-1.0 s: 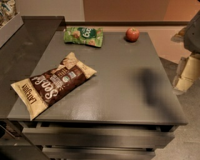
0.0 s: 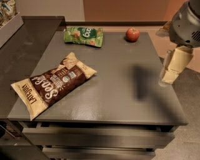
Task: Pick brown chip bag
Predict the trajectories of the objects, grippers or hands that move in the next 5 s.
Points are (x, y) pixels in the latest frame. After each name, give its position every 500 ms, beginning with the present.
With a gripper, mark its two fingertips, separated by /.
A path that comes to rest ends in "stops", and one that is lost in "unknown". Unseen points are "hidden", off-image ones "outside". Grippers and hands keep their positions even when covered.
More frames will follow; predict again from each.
brown chip bag: (52, 85) (52, 85) (52, 85) (52, 85) (52, 85) (52, 85) (52, 85) (52, 85) (53, 83) (58, 78) (62, 70)
robot gripper: (164, 84)/(157, 34) (141, 81)/(134, 33) (123, 81)/(115, 35) (108, 82)/(97, 39) (96, 83)/(79, 42) (86, 84)/(64, 46) (79, 85)/(55, 51) (77, 85)/(56, 60) (76, 83)/(61, 68) (77, 76)/(66, 64) (78, 65)/(71, 55)

